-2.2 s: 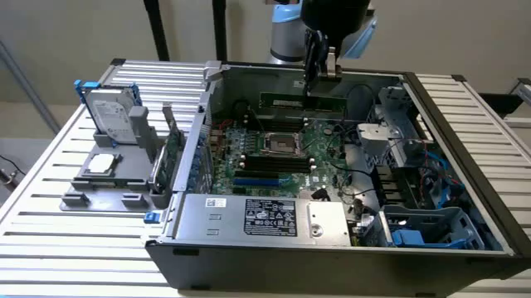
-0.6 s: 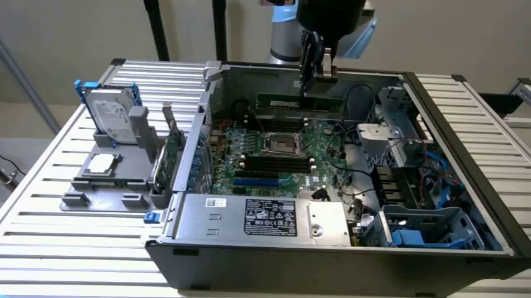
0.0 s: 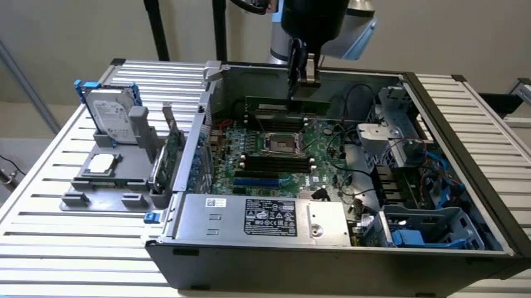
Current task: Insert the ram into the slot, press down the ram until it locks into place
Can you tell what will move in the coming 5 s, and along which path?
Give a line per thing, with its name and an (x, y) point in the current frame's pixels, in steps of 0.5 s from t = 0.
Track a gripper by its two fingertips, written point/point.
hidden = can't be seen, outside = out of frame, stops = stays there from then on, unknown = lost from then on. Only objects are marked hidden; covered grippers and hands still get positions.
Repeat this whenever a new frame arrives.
green RAM stick: (288, 107) (287, 109) (286, 113) (286, 117) (286, 121) (286, 125) (285, 129) (285, 132) (284, 136) (283, 140) (283, 143)
black robot gripper: (290, 103)/(290, 100) (289, 106)/(289, 103) (289, 109)/(289, 106) (290, 113)/(290, 110) (290, 118)/(290, 115) (289, 122)/(289, 119) (289, 126)/(289, 123) (288, 130)/(288, 127) (287, 134)/(287, 130) (287, 137)/(287, 134) (286, 140)/(286, 137)

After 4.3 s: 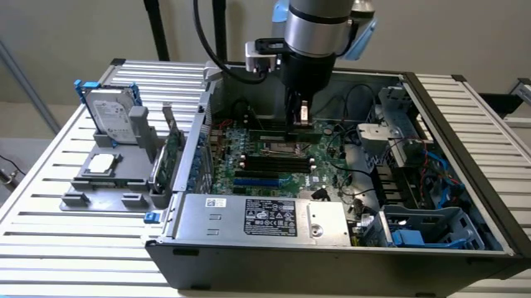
green RAM stick: (284, 138) (283, 141) (282, 145) (281, 148) (280, 150) (280, 153) (279, 155) (279, 156) (279, 158) stops
black robot gripper: (287, 136)/(287, 132) (286, 139)/(286, 136) (285, 142)/(285, 139) (284, 145)/(284, 142) (284, 148)/(284, 144) (284, 150)/(284, 147) (284, 152)/(284, 149) (283, 154)/(283, 151) (283, 156)/(283, 153) stops

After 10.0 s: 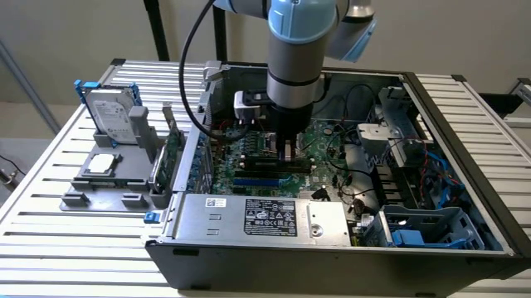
black robot gripper: (280, 163)/(280, 160) (281, 161)/(281, 156) (281, 159)/(281, 152) stops

